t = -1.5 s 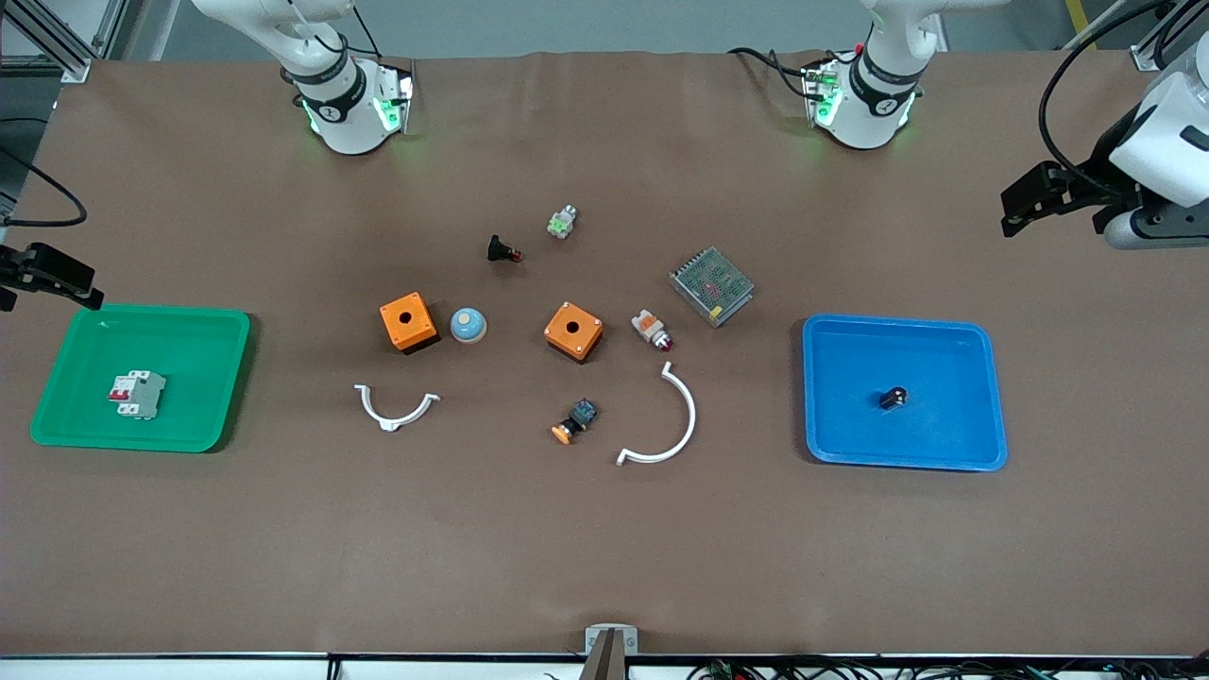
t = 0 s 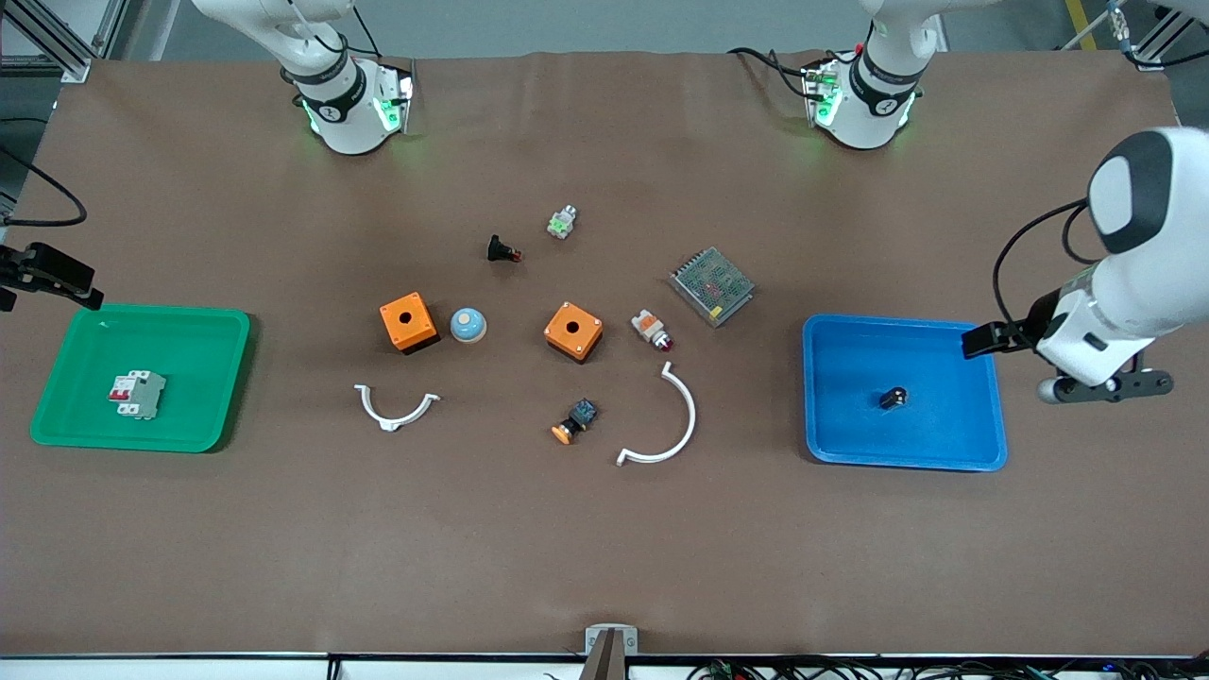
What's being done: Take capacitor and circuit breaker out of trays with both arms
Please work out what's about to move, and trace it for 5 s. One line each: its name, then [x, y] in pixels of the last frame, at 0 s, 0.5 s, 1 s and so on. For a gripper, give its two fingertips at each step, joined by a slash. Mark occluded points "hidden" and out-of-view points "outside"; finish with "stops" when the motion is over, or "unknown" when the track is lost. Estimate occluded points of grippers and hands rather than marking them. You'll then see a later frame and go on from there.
small black capacitor: [894, 397] [894, 397] [894, 397] [894, 397] [894, 397] [895, 395] [869, 383] [777, 371] [668, 361] [622, 363] [623, 371]
white and red circuit breaker: [136, 393] [136, 393] [136, 393] [136, 393] [136, 393] [136, 393] [136, 393] [139, 392] [140, 389] [157, 363] [270, 346]
robot's left gripper: [967, 353]/[1029, 347] [923, 380]/[971, 375] [894, 399]/[933, 396] [885, 402]/[918, 399] [882, 396]/[910, 394] [888, 398]/[905, 397] [881, 392]/[900, 390] [775, 379]/[793, 375] [677, 370]/[696, 365] [632, 368]/[650, 363] [623, 376]/[651, 369]
robot's right gripper: [16, 304]/[97, 303] [15, 305]/[96, 304] outside/[77, 308] outside/[58, 364] [52, 390]/[108, 387] [78, 392]/[132, 389] [98, 394]/[146, 392] [120, 393]/[141, 392] [121, 390]/[143, 388] [122, 362]/[147, 361] [264, 342]/[289, 343]

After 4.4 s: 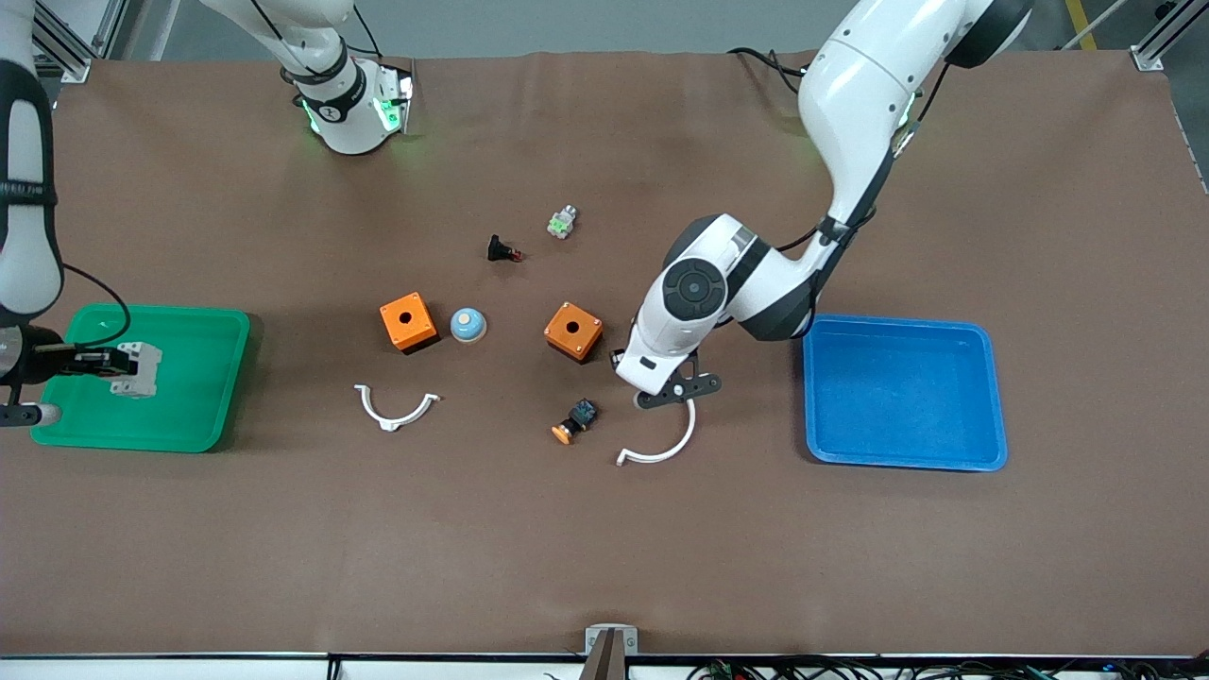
white and red circuit breaker: [132, 368] [252, 346] [344, 348] [436, 350] [491, 349] [509, 345] stops
robot's left gripper: [635, 367]/[653, 362] [626, 375]/[648, 369] [645, 404]/[697, 392] [825, 413]/[892, 403] [962, 386]/[1040, 381] [975, 379]/[1053, 373] [995, 366]/[1075, 358] [1008, 339]/[1093, 329] [1024, 291]/[1112, 288] [1026, 257]/[1111, 256] [1018, 243]/[1100, 243]
robot's right gripper: [110, 369]/[134, 368] [236, 345]/[261, 346] [355, 331]/[380, 333] [453, 335]/[476, 337] [493, 340]/[514, 342] [501, 334]/[524, 336] [479, 314]/[530, 319] [344, 245]/[406, 250] [174, 222]/[241, 223] [100, 210]/[175, 211] [37, 206]/[118, 207]

